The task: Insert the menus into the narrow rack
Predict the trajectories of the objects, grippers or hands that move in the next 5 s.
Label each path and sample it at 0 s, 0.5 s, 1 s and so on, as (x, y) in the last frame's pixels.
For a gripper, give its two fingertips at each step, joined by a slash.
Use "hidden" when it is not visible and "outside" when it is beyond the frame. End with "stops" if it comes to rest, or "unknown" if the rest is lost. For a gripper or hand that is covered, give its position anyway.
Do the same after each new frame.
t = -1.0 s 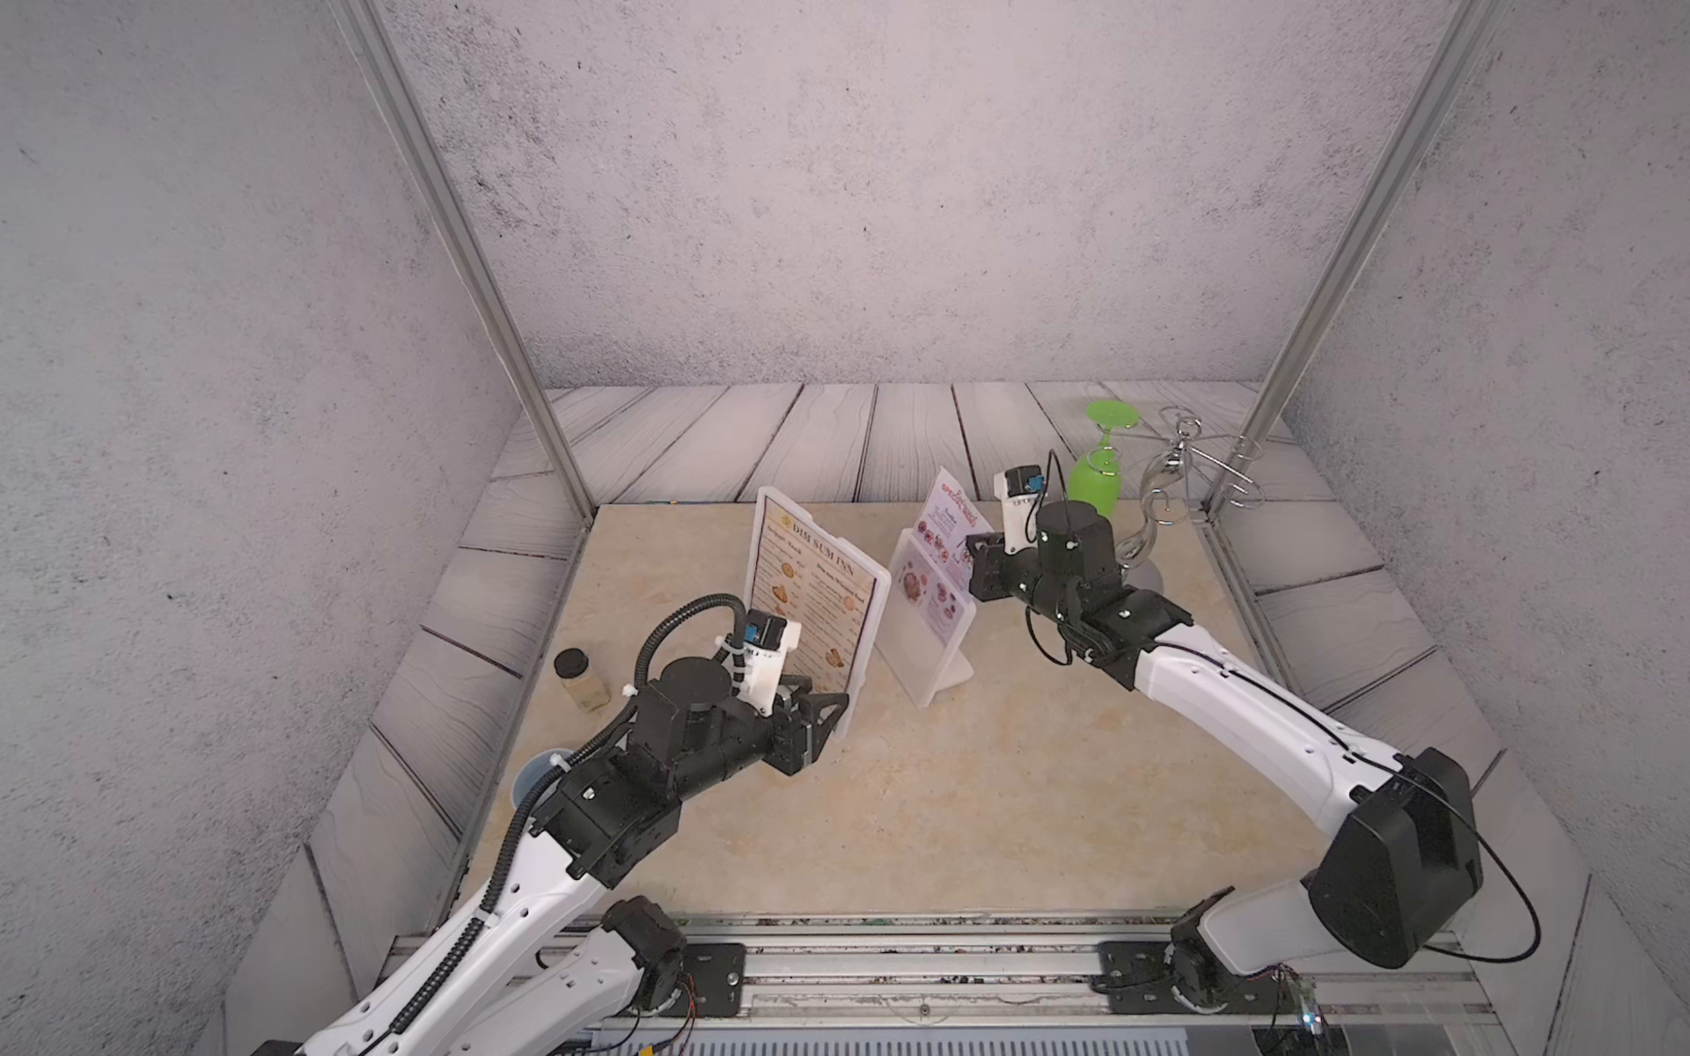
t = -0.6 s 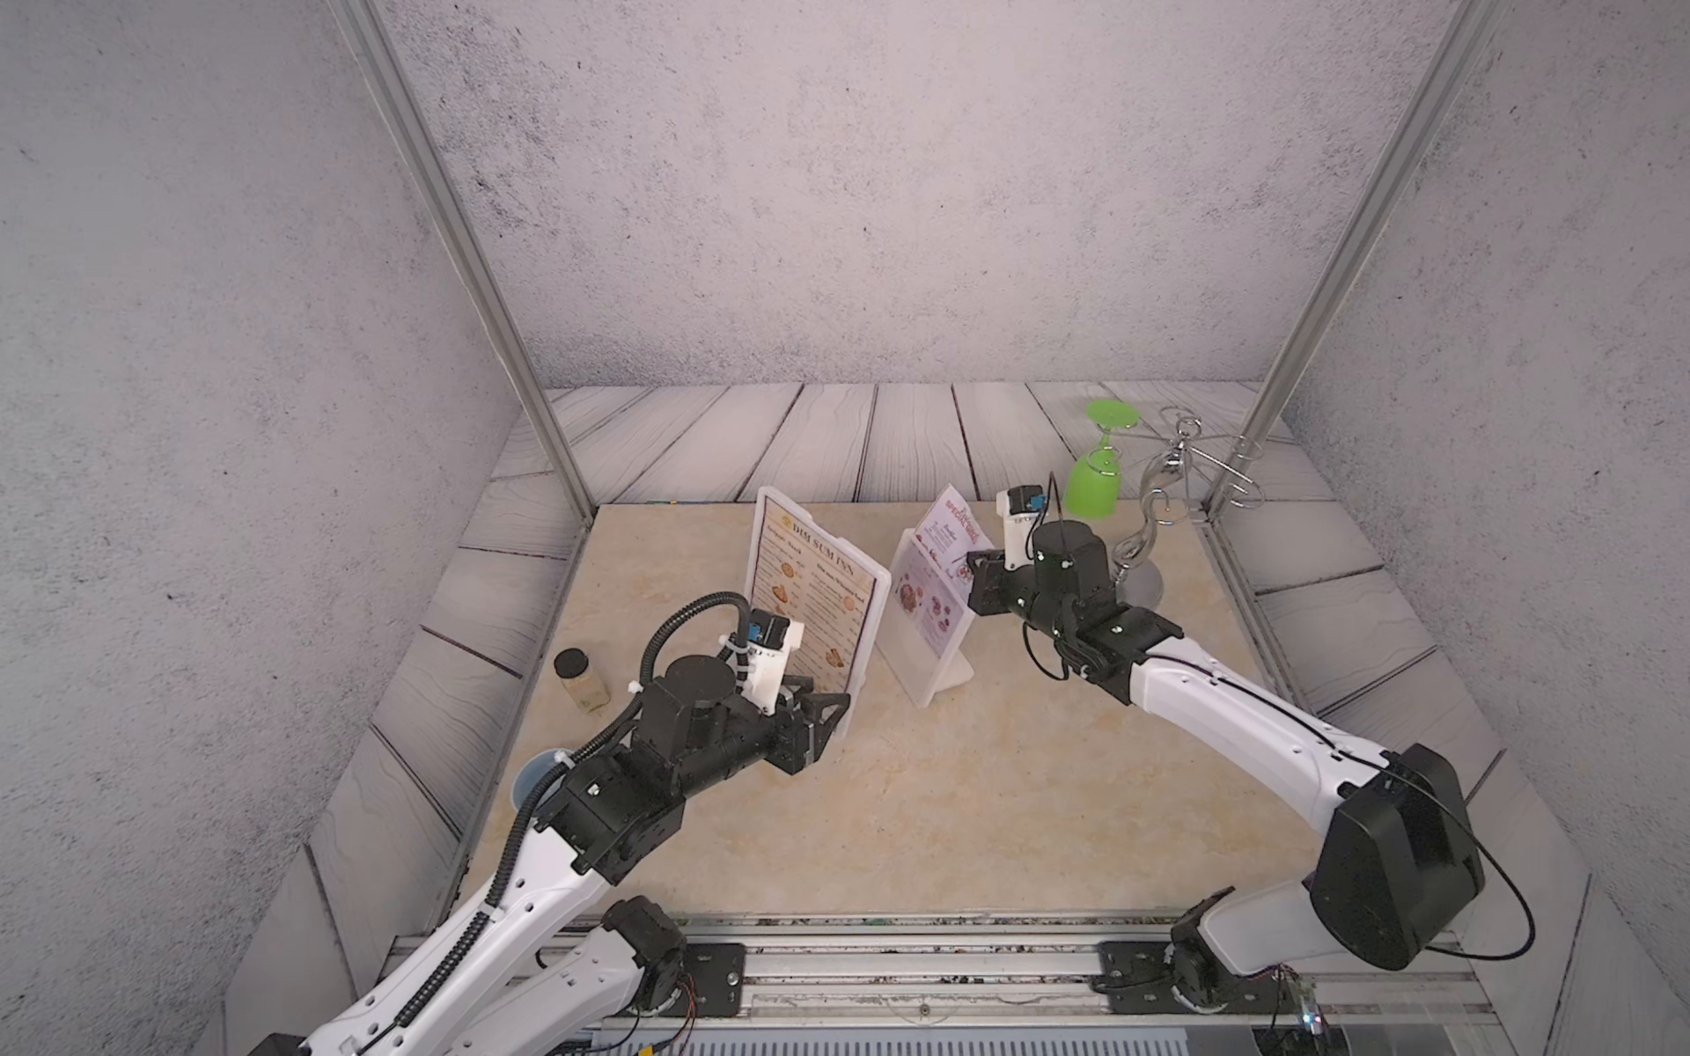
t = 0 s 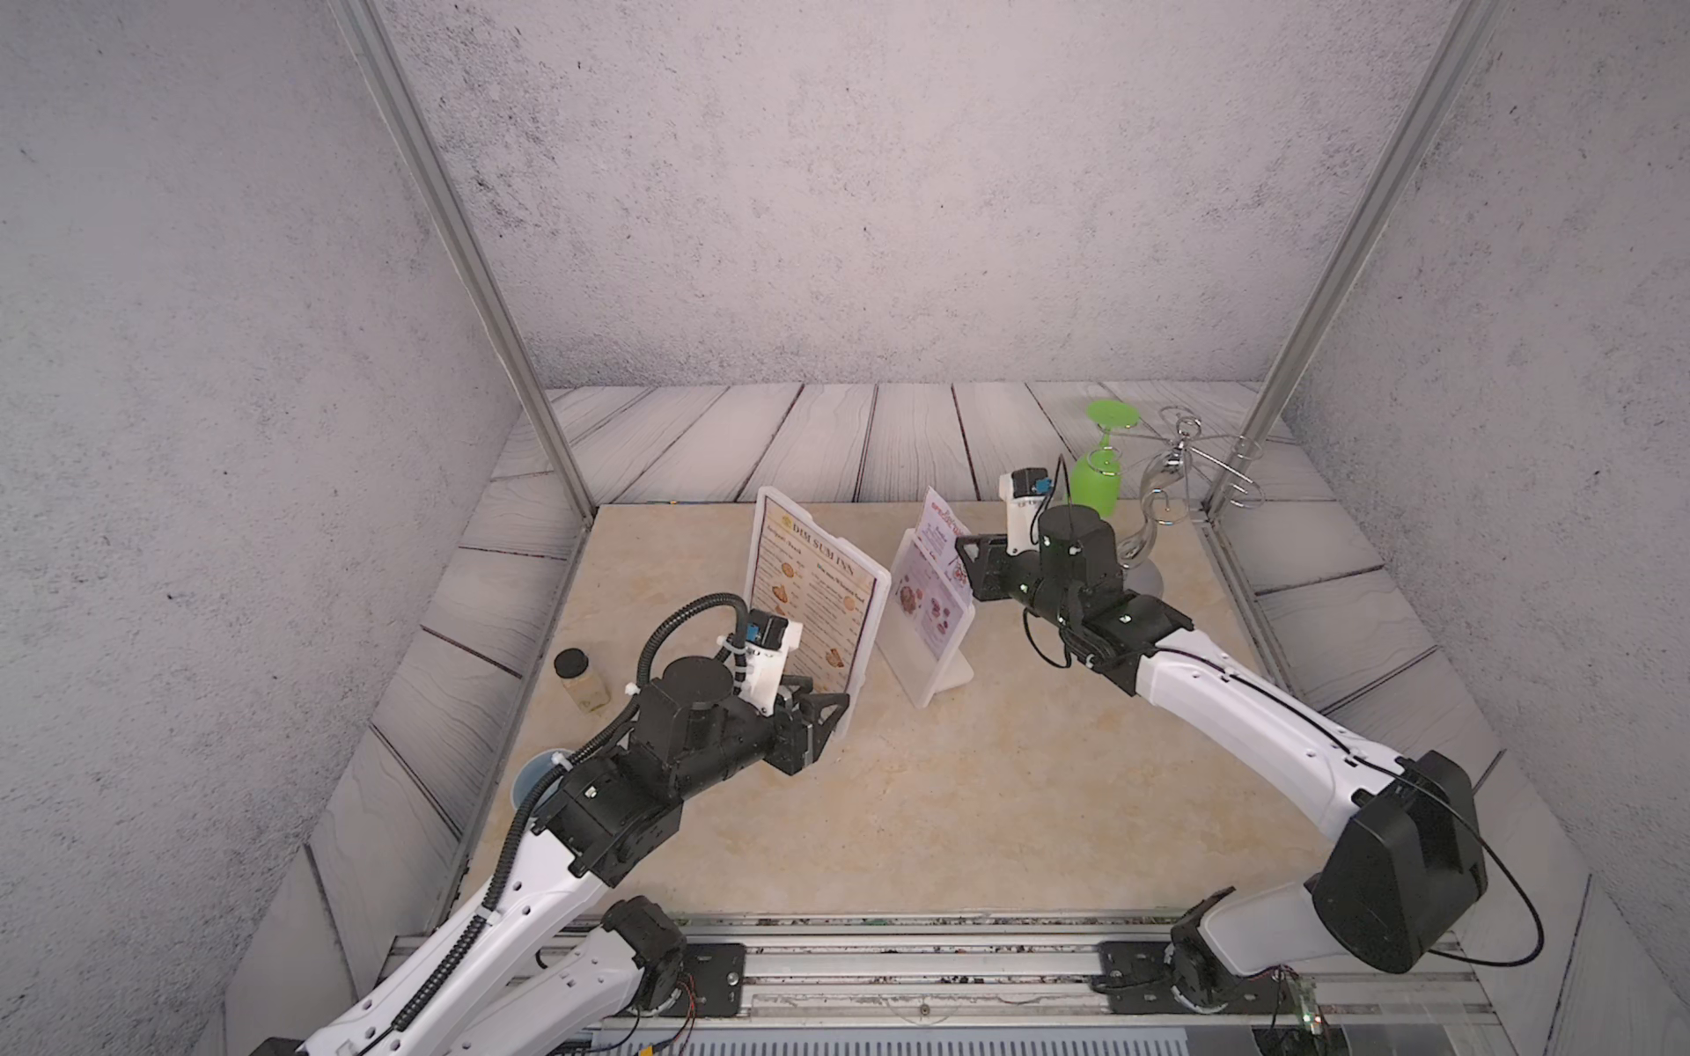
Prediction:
pink menu sheet: (937, 576) (937, 576) (937, 576) (937, 576) (935, 583) (929, 602) (924, 615) stops
robot's right gripper: (958, 542)/(977, 541) (961, 477)/(983, 474) (949, 517)/(964, 514) (953, 517)/(962, 515) (953, 523)/(954, 523) (945, 546)/(946, 545) (939, 560)/(940, 559) stops

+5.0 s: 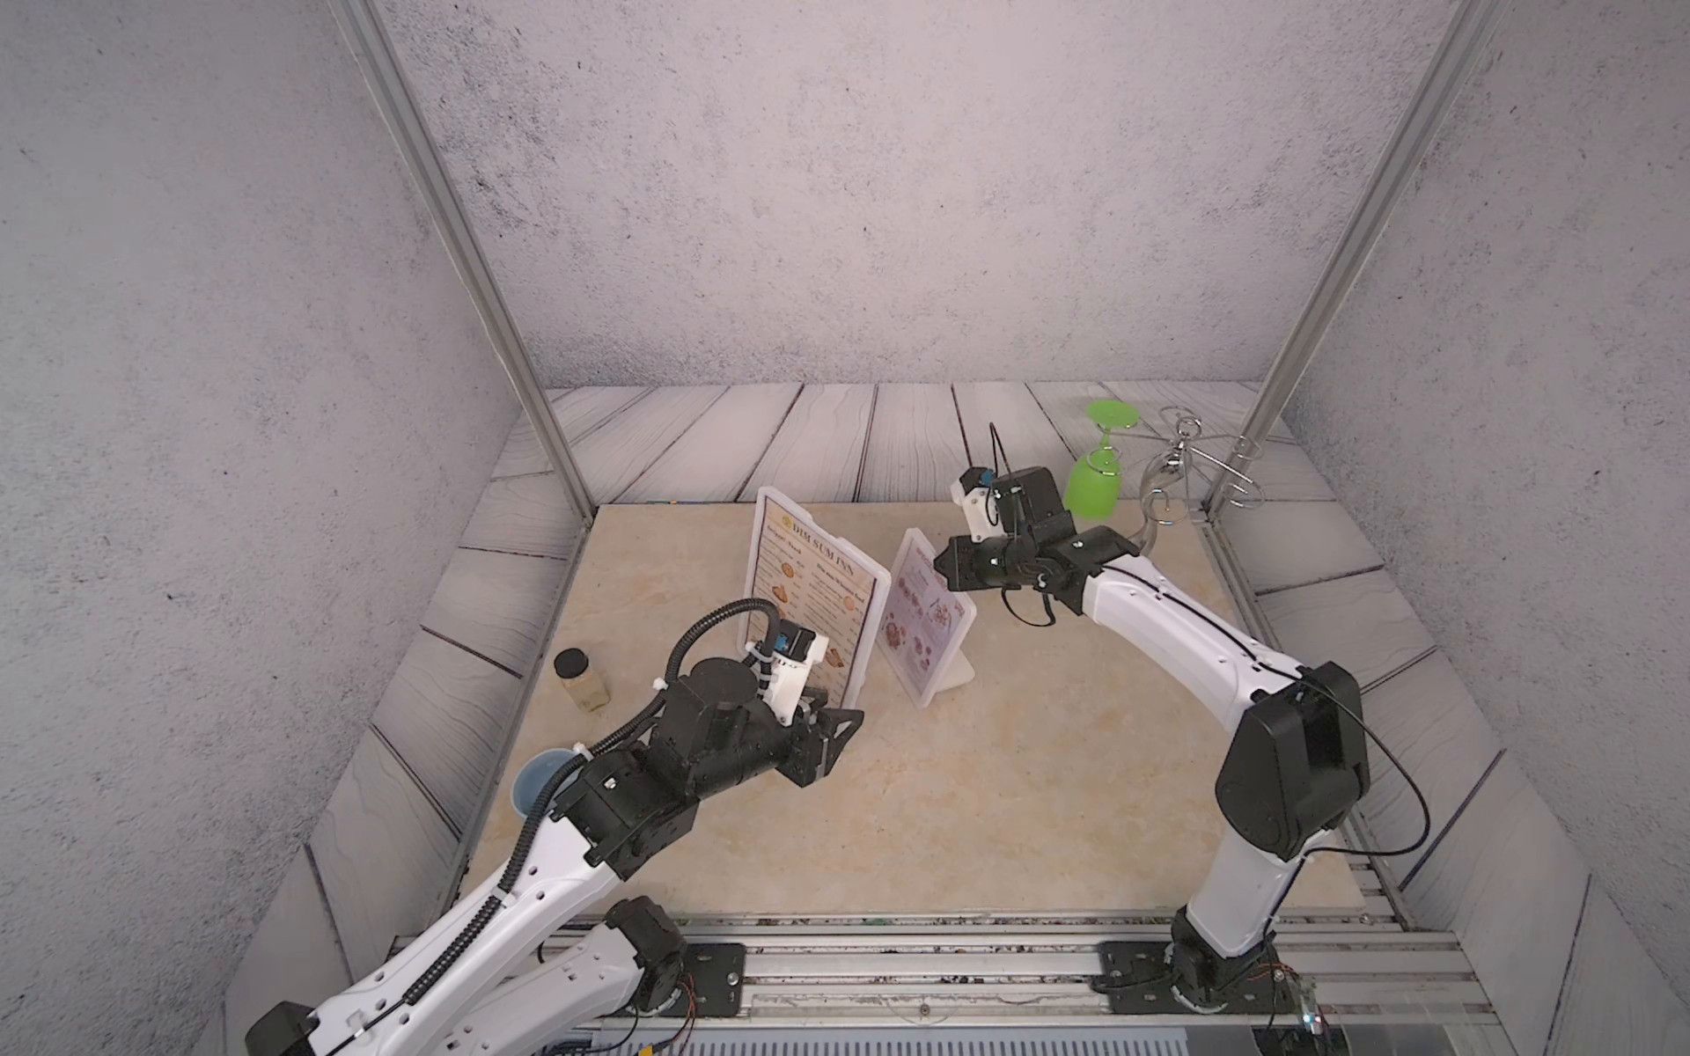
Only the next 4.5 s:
robot's left gripper: (828, 697)/(862, 717) (828, 697)/(861, 717) (818, 686)/(856, 706) (793, 634)/(850, 657) (741, 569)/(825, 590) (633, 571)/(720, 563) (567, 645)/(641, 614) (594, 663)/(662, 639) (632, 642)/(698, 633) (662, 642)/(725, 644)
robot's right gripper: (935, 564)/(940, 564) (928, 567)/(944, 566) (943, 547)/(974, 544) (984, 565)/(1045, 559) (1048, 554)/(1114, 559) (1098, 551)/(1171, 563) (1130, 606)/(1201, 626) (1124, 625)/(1192, 640) (1117, 638)/(1183, 649) (1097, 644)/(1161, 646)

